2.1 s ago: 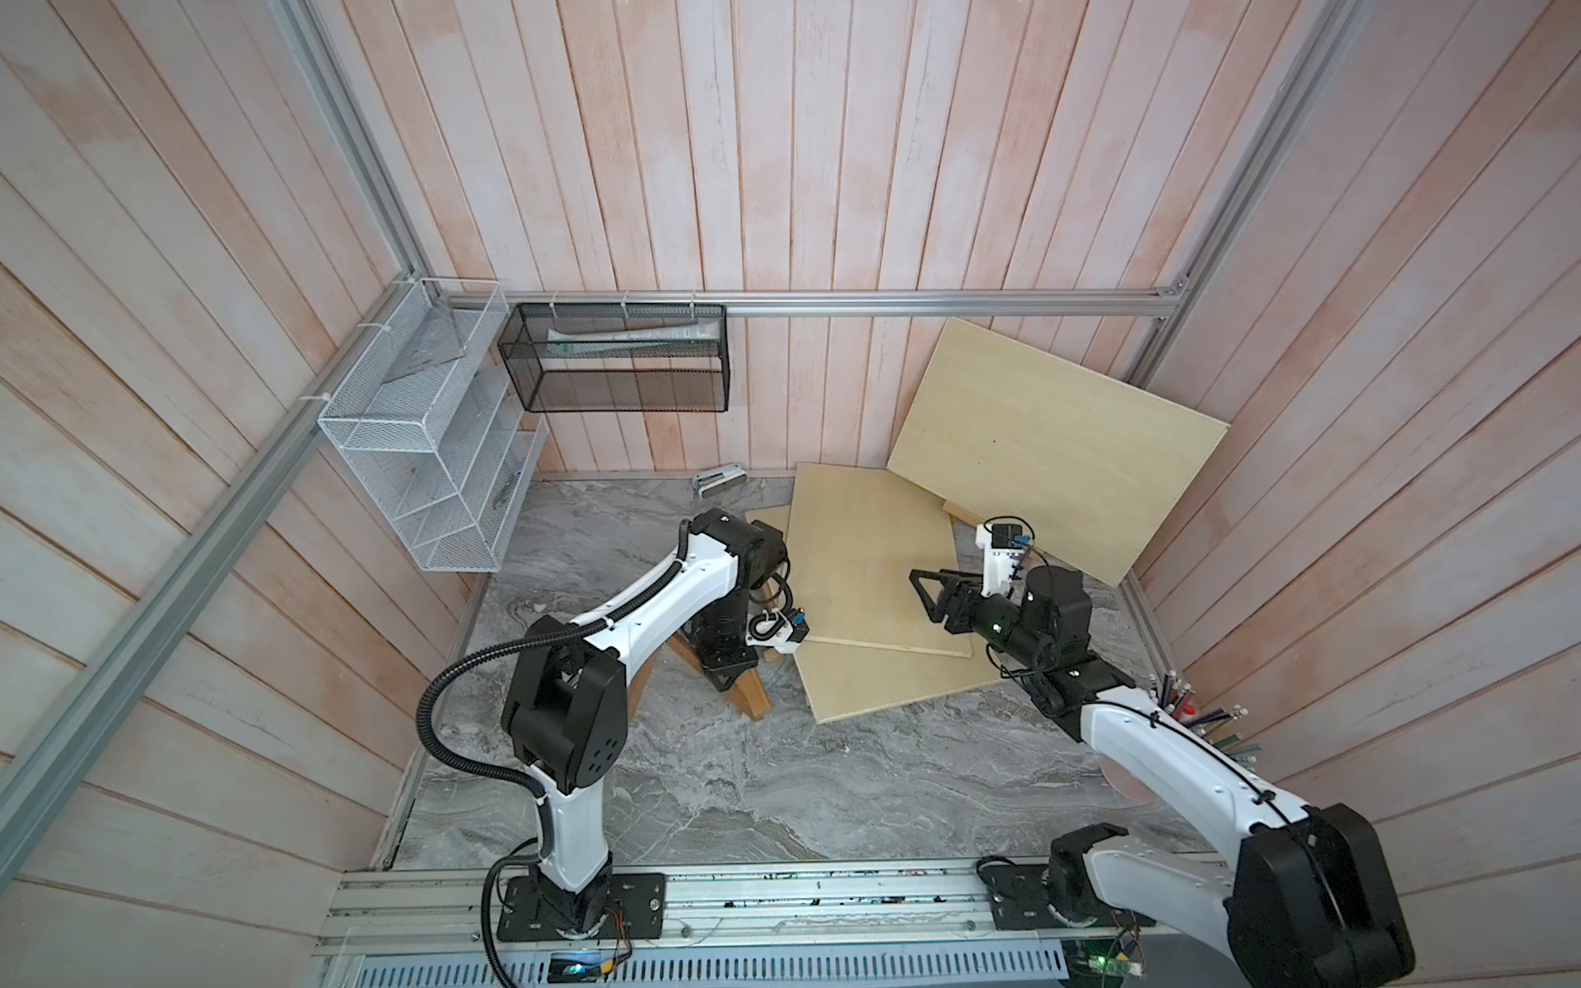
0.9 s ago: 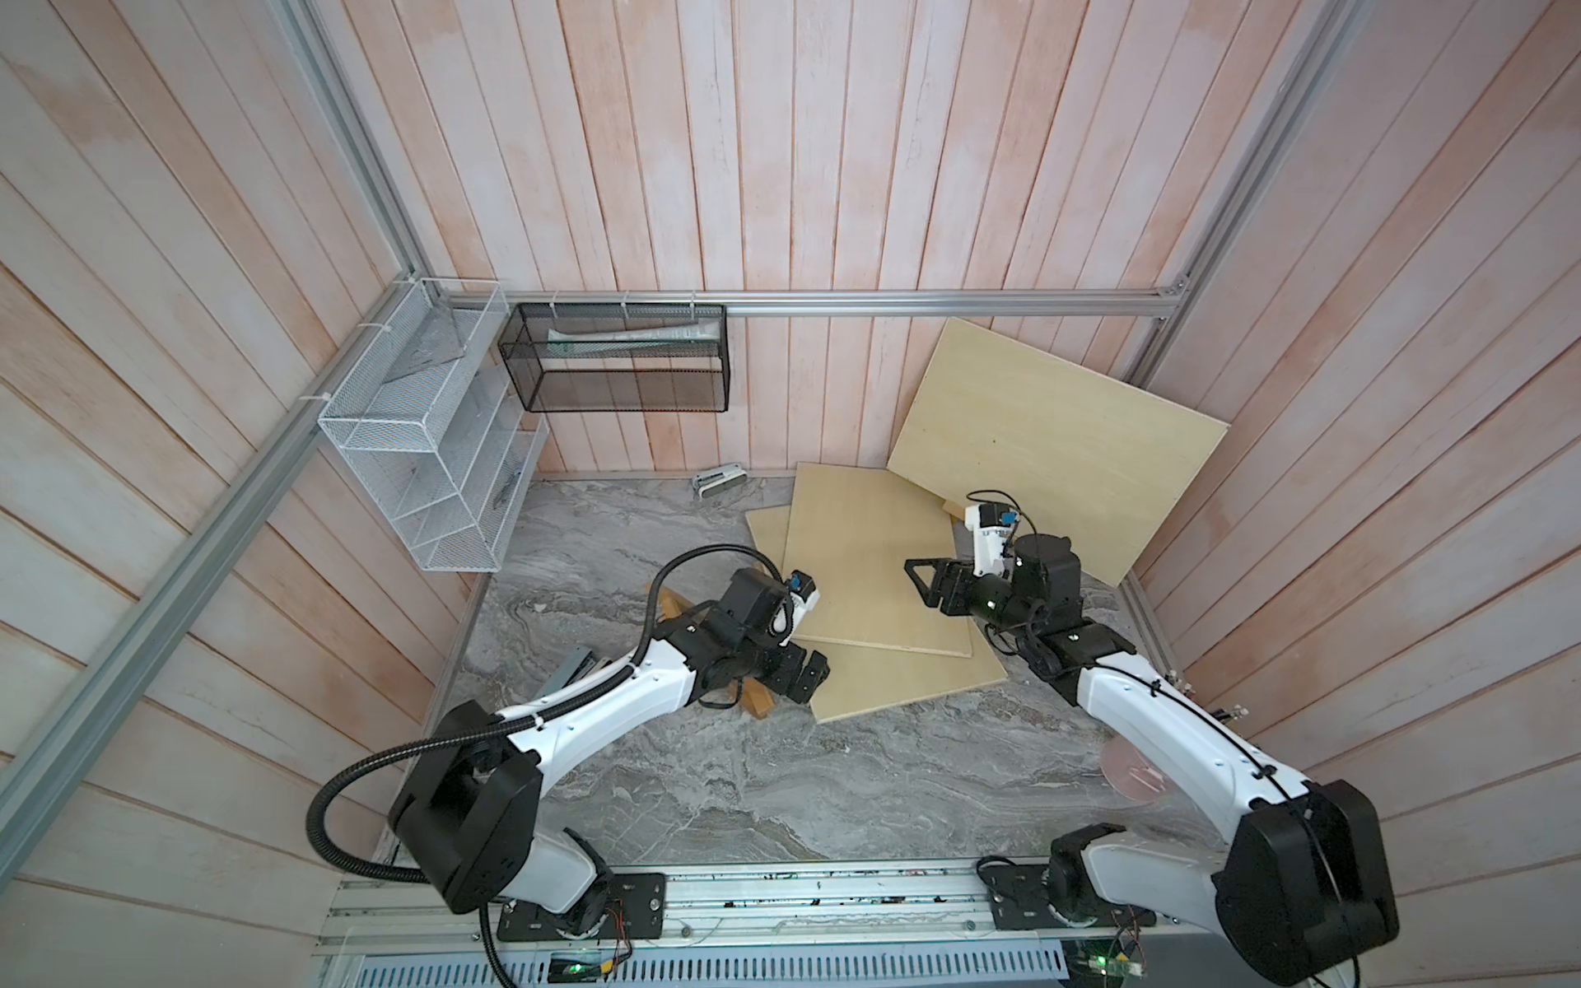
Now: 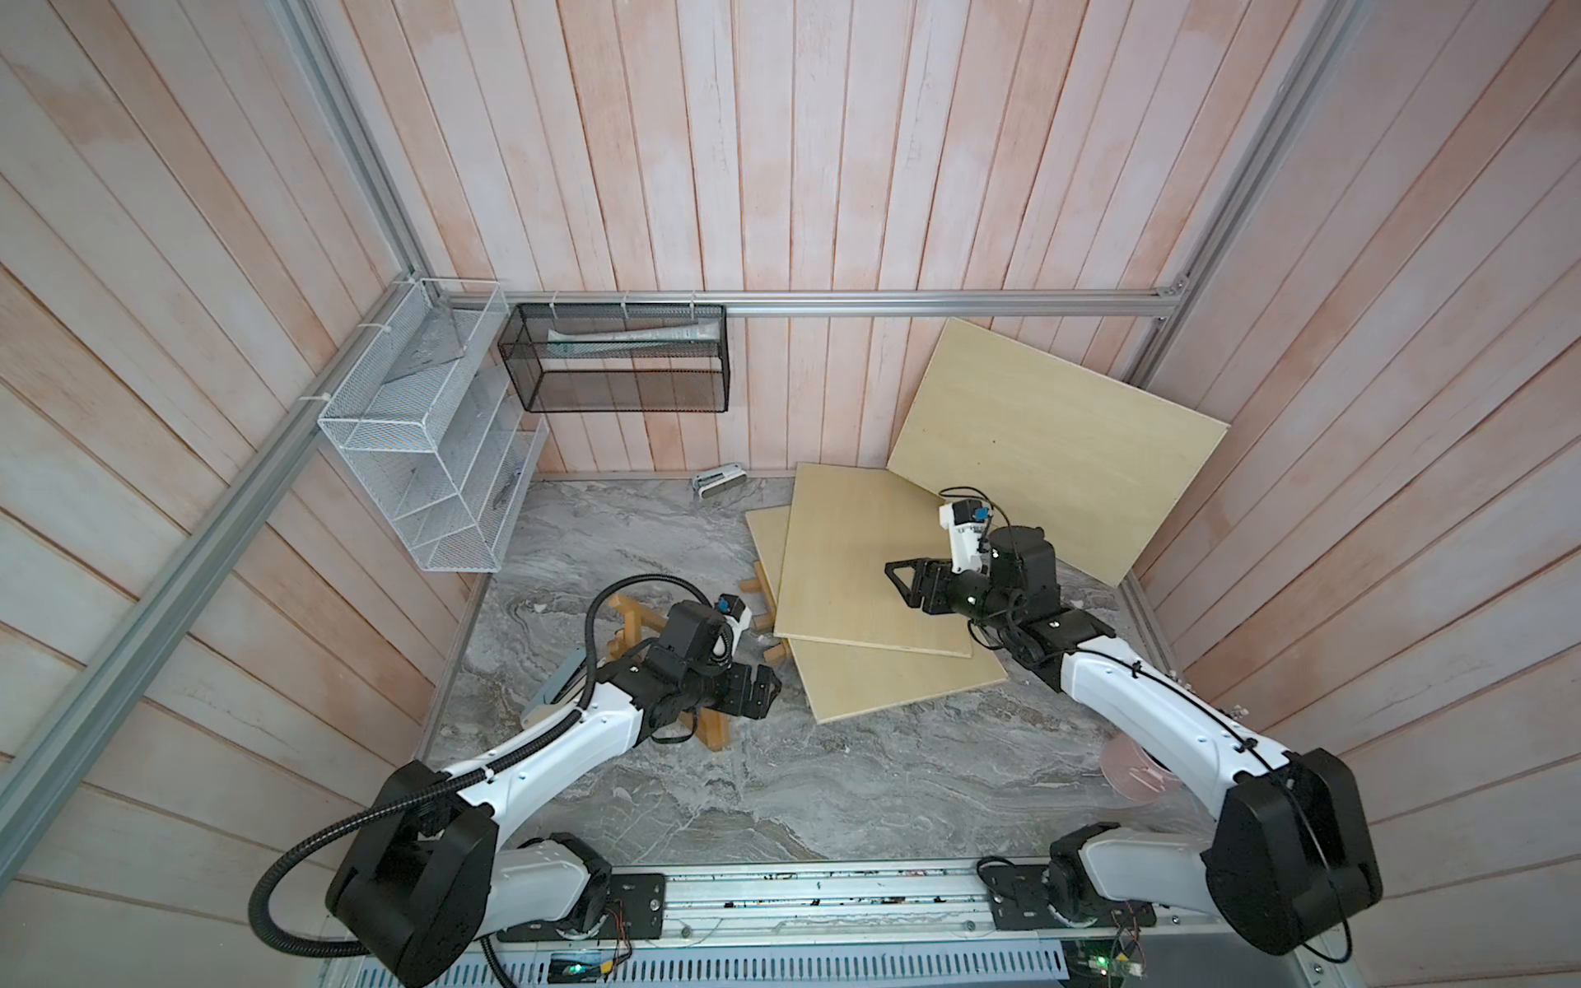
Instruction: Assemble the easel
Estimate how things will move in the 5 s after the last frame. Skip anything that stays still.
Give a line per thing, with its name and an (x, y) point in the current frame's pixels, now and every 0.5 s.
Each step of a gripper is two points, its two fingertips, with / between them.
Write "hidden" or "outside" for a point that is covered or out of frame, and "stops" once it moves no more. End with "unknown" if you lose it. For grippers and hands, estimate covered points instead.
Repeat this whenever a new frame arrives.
small wooden easel: (662, 669) (655, 677) (662, 667) (684, 655) (664, 628) (626, 589) (616, 583) stops
robot's left gripper: (725, 674)/(778, 688) (674, 671)/(731, 670) (671, 635)/(728, 632) (711, 622)/(766, 623) (679, 611)/(730, 599) (633, 574)/(679, 552) (642, 550)/(692, 540) (644, 567)/(697, 560) (646, 579)/(700, 575) (699, 579)/(754, 581) (758, 605)/(806, 599)
robot's right gripper: (888, 566)/(918, 566) (889, 562)/(920, 563) (919, 576)/(949, 585) (931, 579)/(962, 591) (929, 574)/(959, 585) (907, 579)/(937, 587) (910, 575)/(940, 582) (910, 575)/(940, 582) (909, 575)/(939, 581) (932, 568)/(961, 578) (937, 590)/(968, 604)

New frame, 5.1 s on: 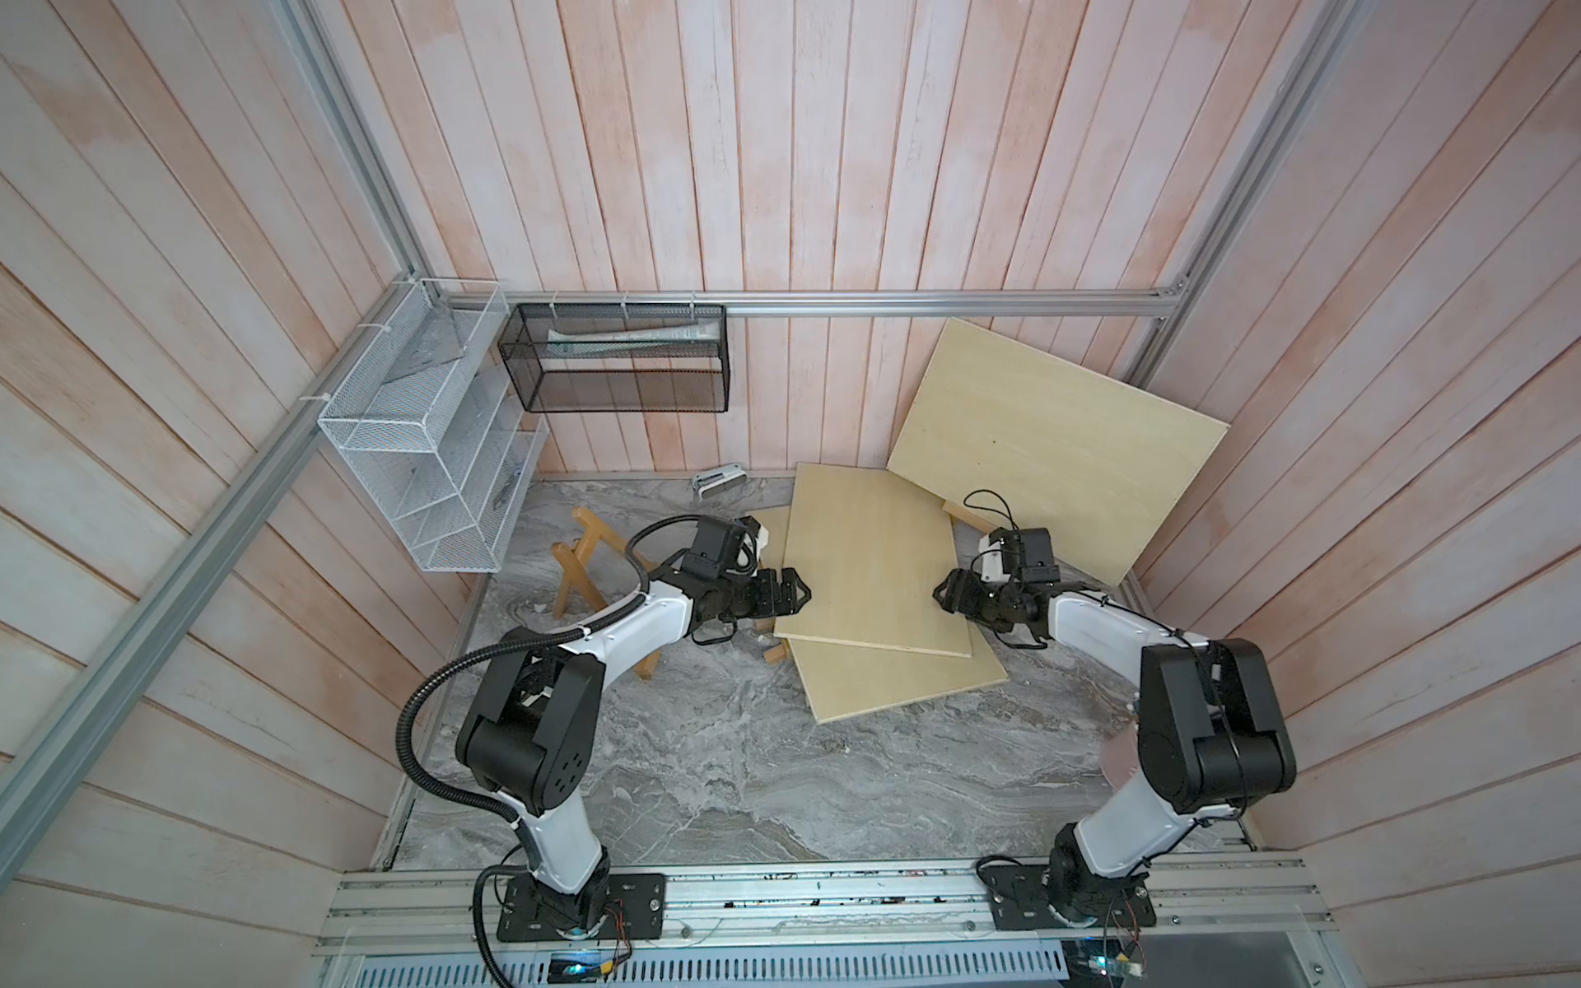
light plywood board: (872, 558) (867, 556) (855, 554) (835, 558) (837, 557) (848, 550) (861, 548) (874, 548) (872, 553) (874, 553) (871, 581)
light plywood board: (865, 600) (858, 596) (846, 592) (830, 598) (830, 600) (828, 598) (811, 597) (790, 595) (773, 595) stops
robot's left gripper: (763, 602)/(809, 596) (769, 607)/(813, 598) (762, 614)/(803, 604) (746, 632)/(785, 621) (746, 627)/(779, 618) (771, 612)/(779, 608) (794, 583)/(799, 582) (812, 581)/(818, 582) (818, 594)/(823, 596) (820, 583)/(837, 591) (844, 549)/(846, 549)
robot's right gripper: (936, 592)/(967, 606) (927, 588)/(960, 598) (902, 593)/(936, 597) (885, 599)/(921, 601) (885, 600)/(920, 600) (855, 604)/(888, 600) (861, 598)/(894, 594) (893, 576)/(925, 578) (929, 563)/(961, 573) (935, 566)/(967, 576) (936, 573)/(969, 584)

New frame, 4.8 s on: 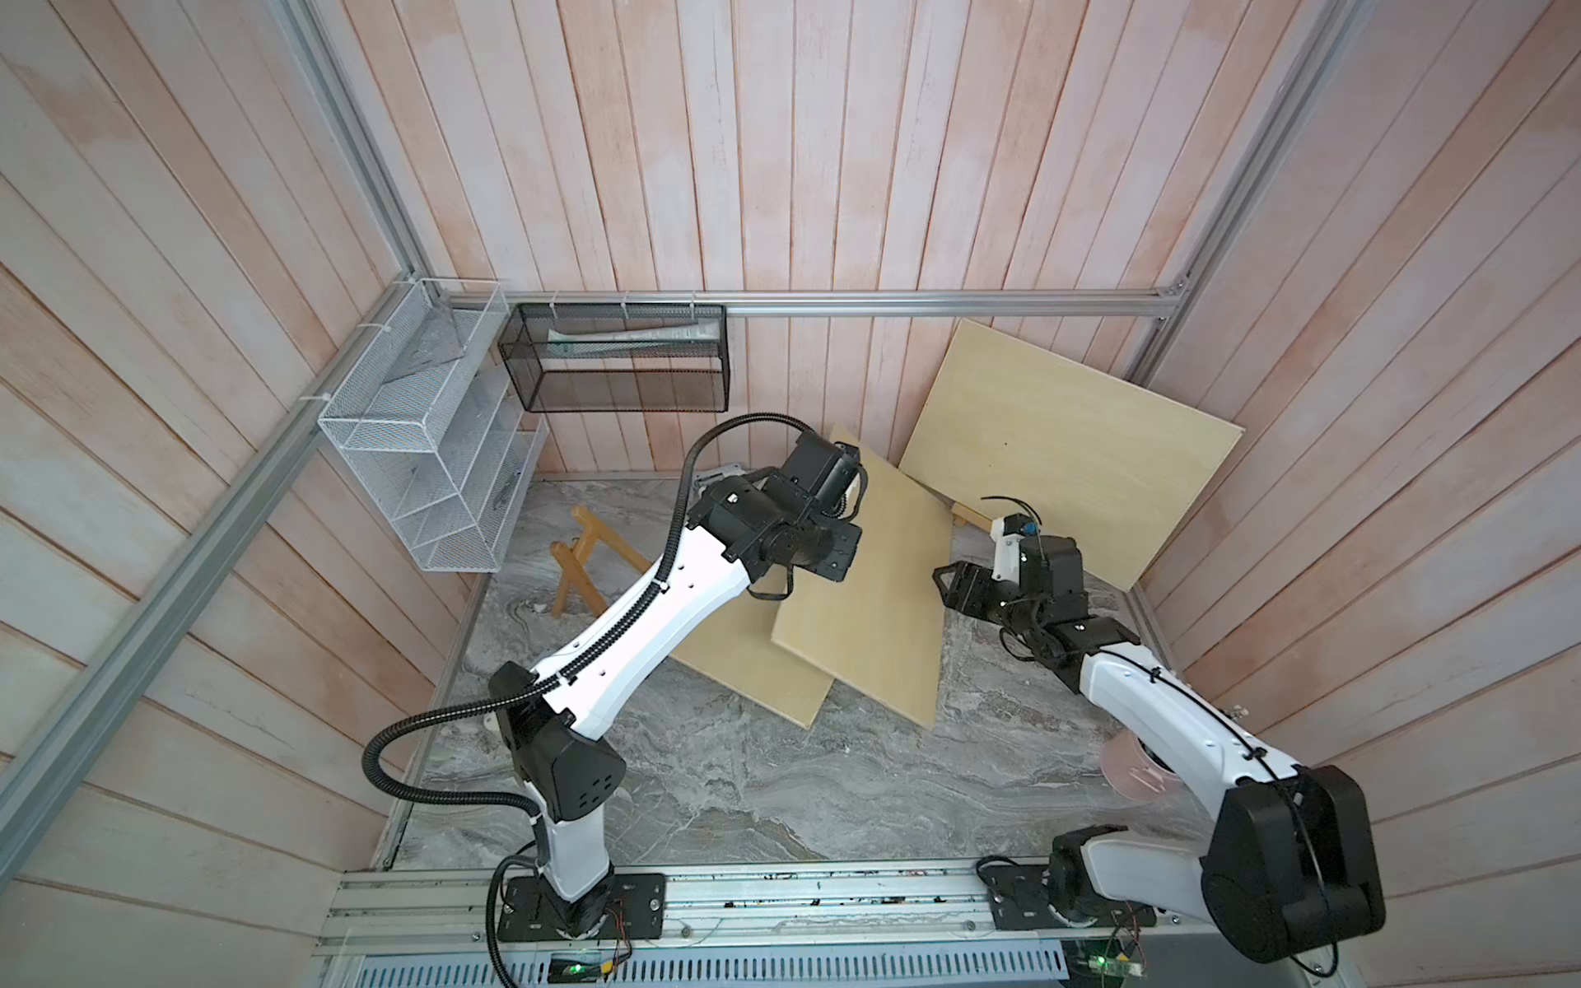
light plywood board: (872, 576) (870, 590) (870, 590) (854, 578) (836, 568) (823, 576) (827, 588) (835, 590) (840, 548) (847, 501) (800, 497)
robot's left gripper: (833, 546)/(835, 547) (786, 562)/(810, 565) (771, 563)/(807, 557) (770, 574)/(796, 566) (759, 582)/(784, 570) (735, 604)/(765, 586) (757, 612)/(775, 597) (766, 614)/(774, 607) (775, 572)/(776, 570) (783, 532)/(785, 532) (786, 524)/(789, 525)
robot's right gripper: (937, 572)/(970, 583) (938, 600)/(970, 616) (923, 601)/(952, 619) (918, 591)/(933, 607) (914, 580)/(915, 584) (895, 584)/(897, 586) (912, 604)/(912, 606) (919, 598)/(918, 600) (933, 569)/(932, 571) (937, 535)/(940, 536) (924, 545)/(939, 547)

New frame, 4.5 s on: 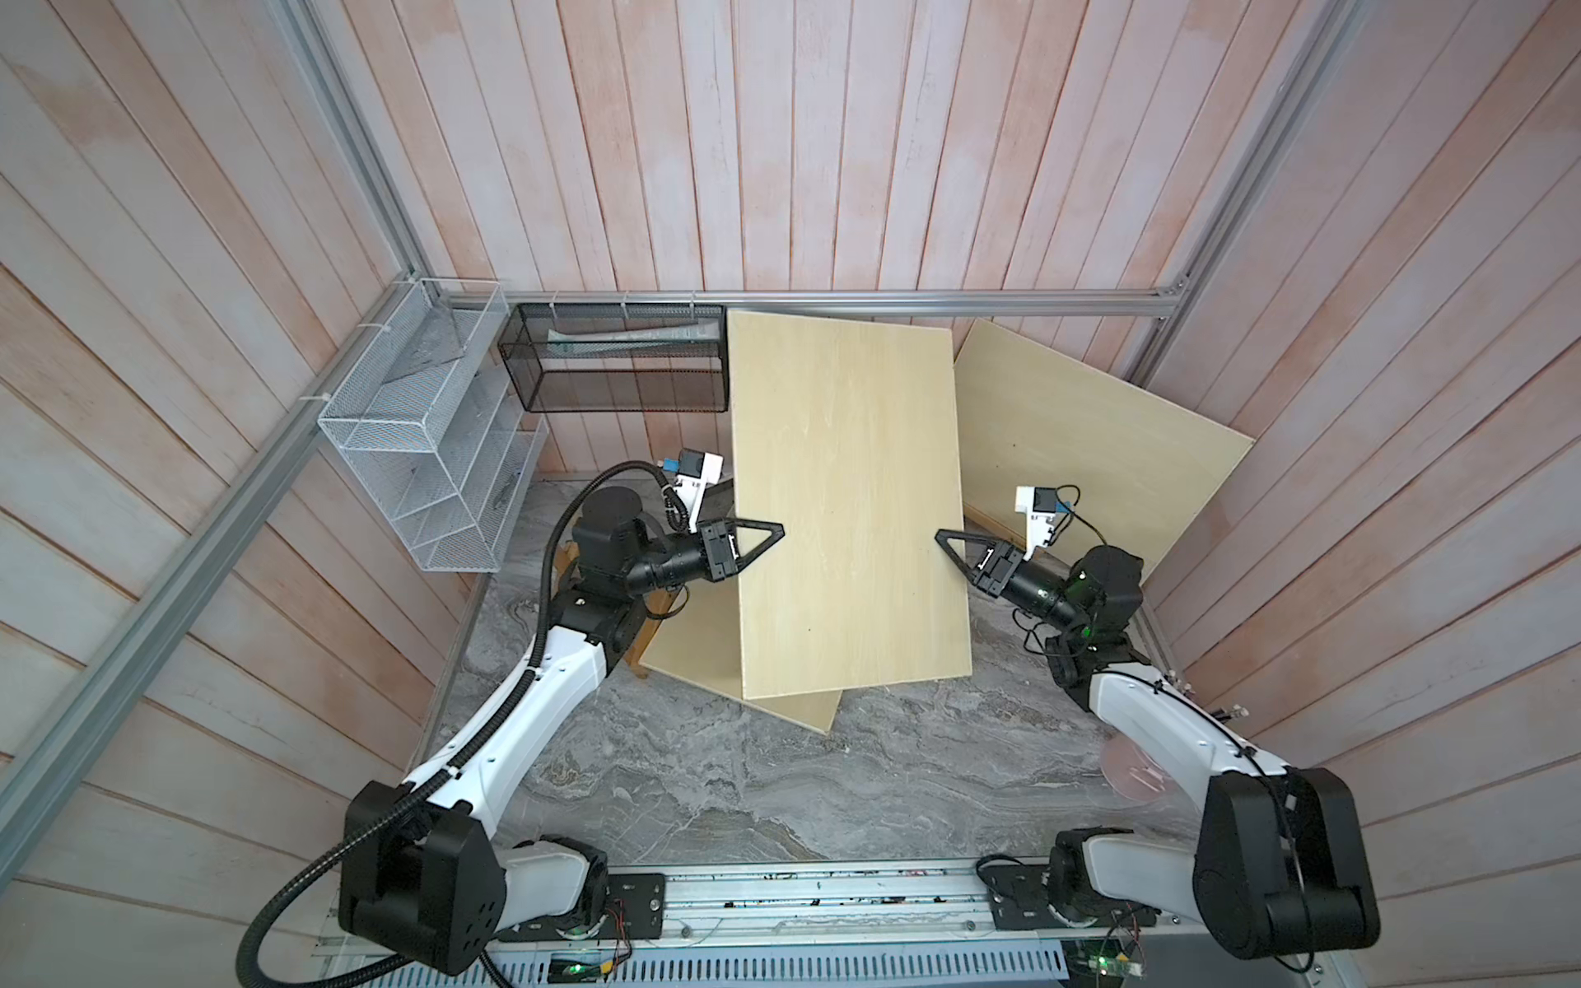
light plywood board: (847, 501) (800, 497) (752, 493) (704, 489) (609, 523) (616, 529) stops
light plywood board: (773, 600) (775, 599) (777, 597) (778, 595) (778, 595) (778, 595) (778, 595) (778, 595) (778, 595) (786, 597) (805, 601)
robot's left gripper: (783, 532)/(785, 532) (786, 524)/(789, 525) (745, 540)/(749, 541) (672, 511)/(678, 512) (577, 544)/(583, 544) (610, 543)/(616, 544) stops
robot's right gripper: (937, 535)/(940, 536) (924, 545)/(939, 547) (950, 522)/(978, 526) (947, 529)/(976, 538) (916, 542)/(946, 549) (864, 609)/(888, 620) (865, 604)/(874, 618) (861, 600)/(864, 609) (860, 603)/(862, 610) (860, 604)/(861, 608) (897, 610)/(898, 614)

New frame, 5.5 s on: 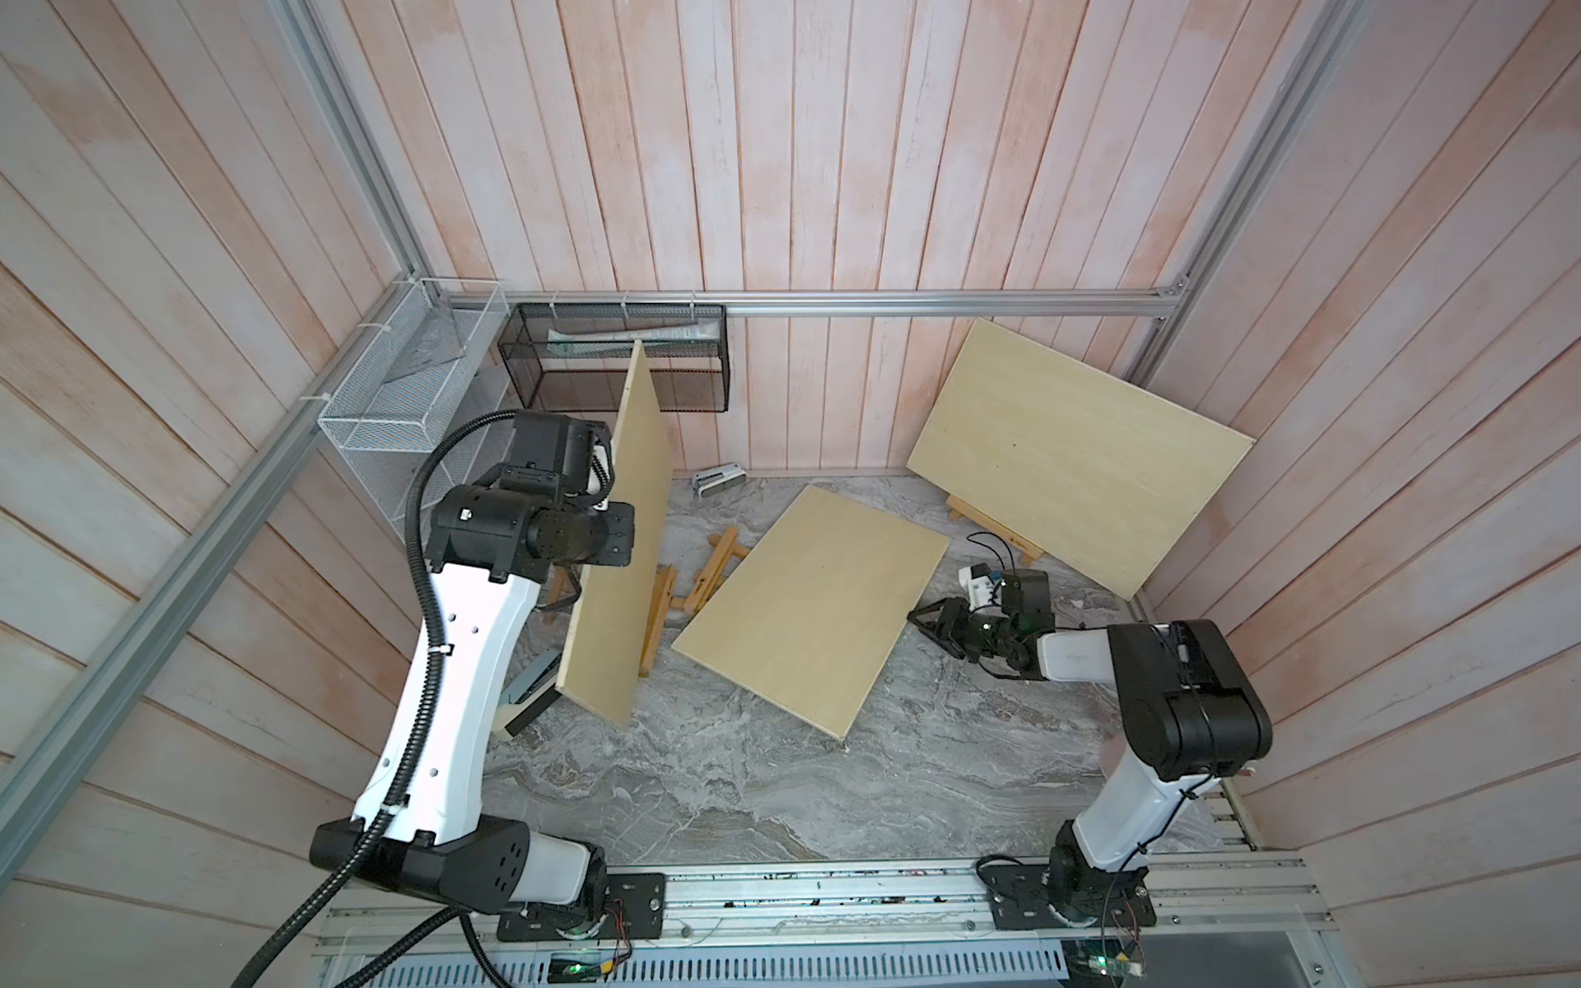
light plywood board: (618, 531) (610, 543) (613, 548) (609, 550) (583, 558) (561, 568) stops
light plywood board: (815, 603) (815, 603) (815, 603) (815, 603) (815, 603) (815, 603) (815, 603) (815, 602) (814, 599) (813, 596) (831, 572)
robot's left gripper: (608, 532)/(614, 532) (597, 537)/(602, 537) (601, 540)/(606, 540) (593, 539)/(602, 539) (550, 513)/(586, 512) (453, 455)/(520, 446) (652, 462)/(711, 468) (727, 574)/(769, 568) stops
robot's right gripper: (910, 616)/(920, 627) (914, 611)/(927, 620) (915, 615)/(929, 625) (918, 609)/(932, 618) (919, 606)/(933, 615) (925, 593)/(941, 602) (919, 608)/(937, 623) (901, 620)/(912, 638) (880, 606)/(886, 618) (878, 606)/(878, 610) (887, 582)/(887, 584)

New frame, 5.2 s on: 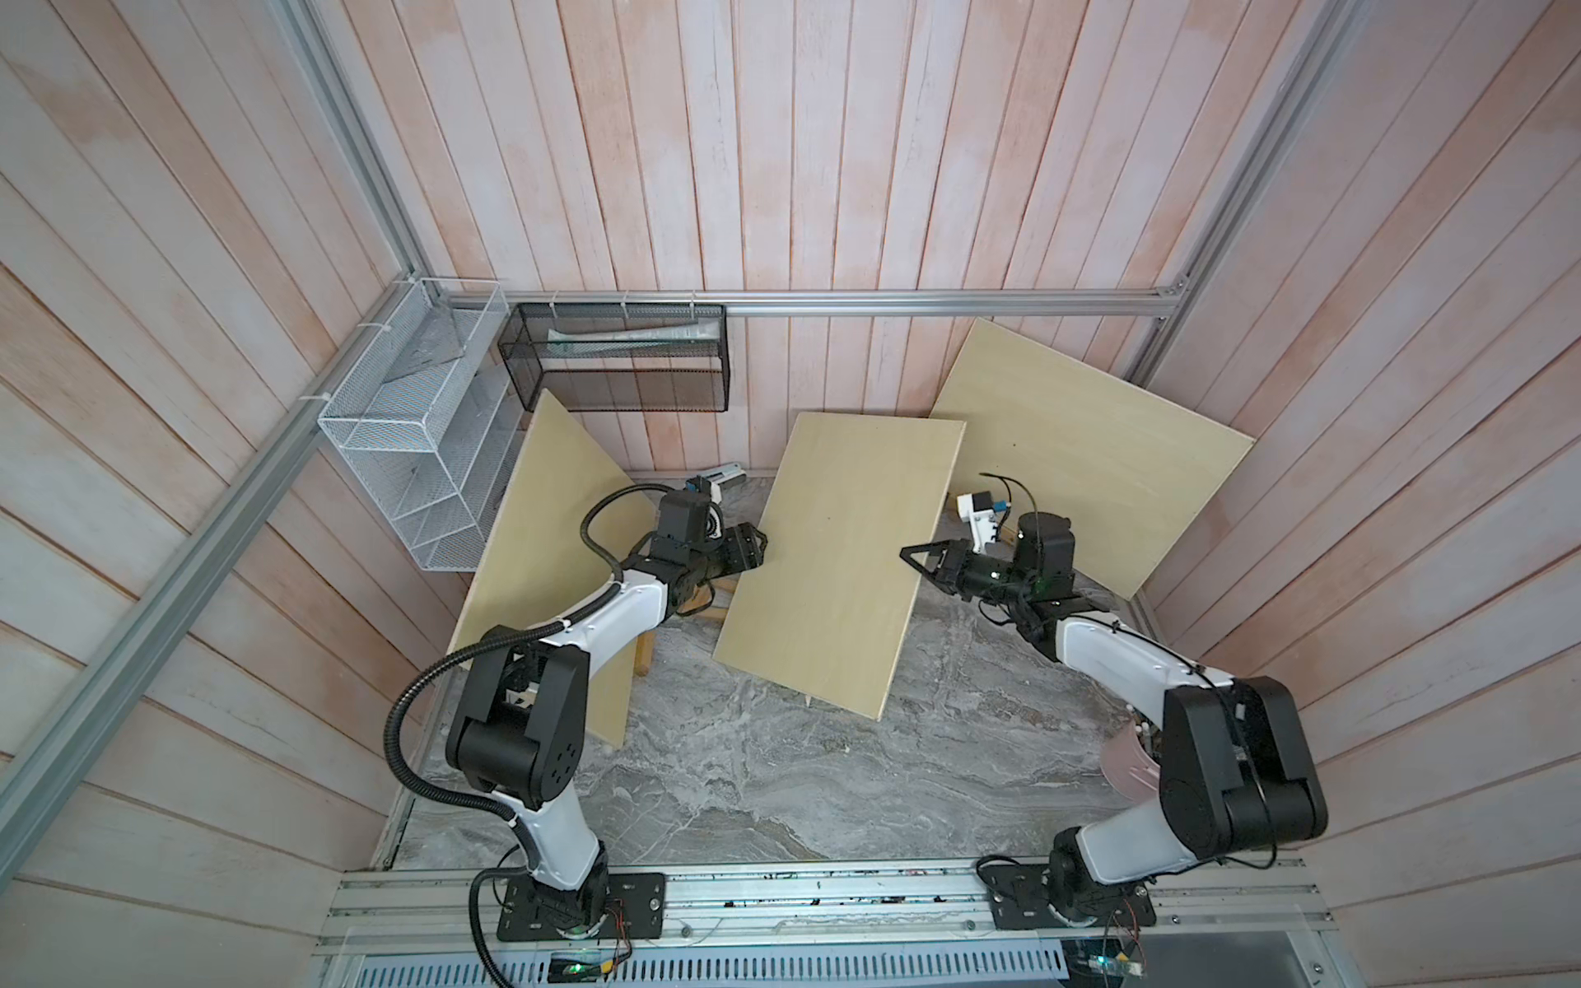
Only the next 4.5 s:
small wooden easel: (754, 590) (754, 590) (758, 590) (758, 590) (758, 590) (758, 585) (758, 585) (761, 581) (776, 561) (798, 551)
light plywood board: (842, 556) (877, 561) (934, 580) (994, 611) stops
robot's left gripper: (729, 551)/(766, 541) (734, 559)/(772, 551) (762, 571)/(801, 567) (796, 603)/(832, 604) (805, 607)/(828, 608) (809, 602)/(831, 605) (807, 590)/(828, 594) (816, 594)/(824, 596) (830, 541)/(839, 540) (862, 545)/(869, 542)
robot's right gripper: (902, 552)/(904, 553) (939, 547)/(942, 549) (991, 552)/(995, 554) (1011, 555)/(1017, 555) (993, 549)/(998, 549) (987, 547)/(992, 546) stops

